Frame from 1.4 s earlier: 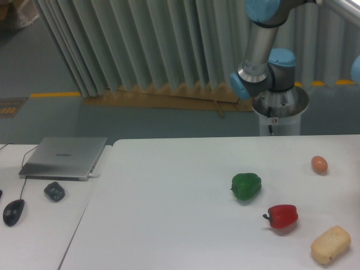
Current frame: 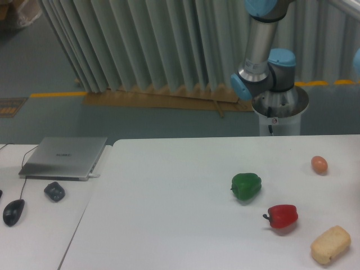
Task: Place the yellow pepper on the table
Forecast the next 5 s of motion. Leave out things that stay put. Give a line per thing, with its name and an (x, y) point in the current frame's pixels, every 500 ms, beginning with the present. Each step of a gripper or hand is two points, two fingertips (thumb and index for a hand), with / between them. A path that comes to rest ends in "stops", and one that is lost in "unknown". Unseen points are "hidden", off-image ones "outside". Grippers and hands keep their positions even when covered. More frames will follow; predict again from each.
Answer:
human hand: outside outside outside outside outside outside (2, 215)/(11, 207) (5, 204)/(16, 199) stops

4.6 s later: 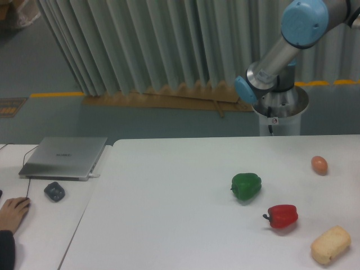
yellow bell pepper: hidden hidden hidden hidden (358, 170) (348, 168) (324, 179) (314, 188) (315, 178) stops
black computer mouse: (19, 210) (17, 210) (12, 213) (12, 215) stops
human hand: (6, 202)/(17, 199) (4, 202)/(15, 199) (1, 205)/(9, 201) (1, 207)/(8, 204) (1, 208)/(9, 204) stops
gripper: outside outside outside outside outside (351, 174)/(334, 166) (321, 185)/(308, 174) (318, 193)/(304, 181) (325, 194)/(304, 176) (337, 188)/(313, 169) outside

